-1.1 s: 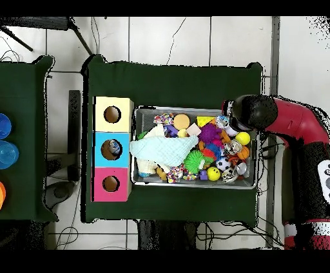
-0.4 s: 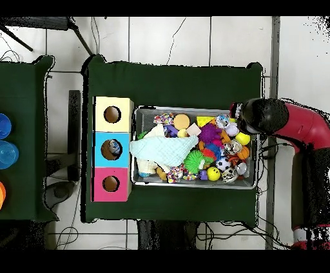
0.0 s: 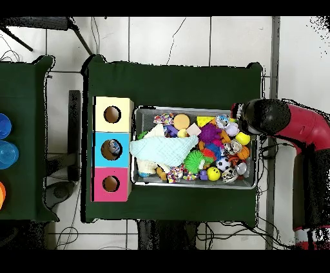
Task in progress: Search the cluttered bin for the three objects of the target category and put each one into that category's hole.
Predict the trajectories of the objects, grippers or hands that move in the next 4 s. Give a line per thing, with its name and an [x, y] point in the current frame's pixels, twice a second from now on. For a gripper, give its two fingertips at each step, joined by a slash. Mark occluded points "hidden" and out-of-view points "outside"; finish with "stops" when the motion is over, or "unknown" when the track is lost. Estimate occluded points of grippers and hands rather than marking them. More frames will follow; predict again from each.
gripper: [239, 110]/[250, 111] [237, 109]/[248, 111] [232, 108]/[243, 109] [231, 108]/[241, 109] [226, 105]/[237, 106] [217, 100]/[228, 100] [217, 99]/[227, 100] [220, 100]/[230, 100] [224, 101]/[234, 102]

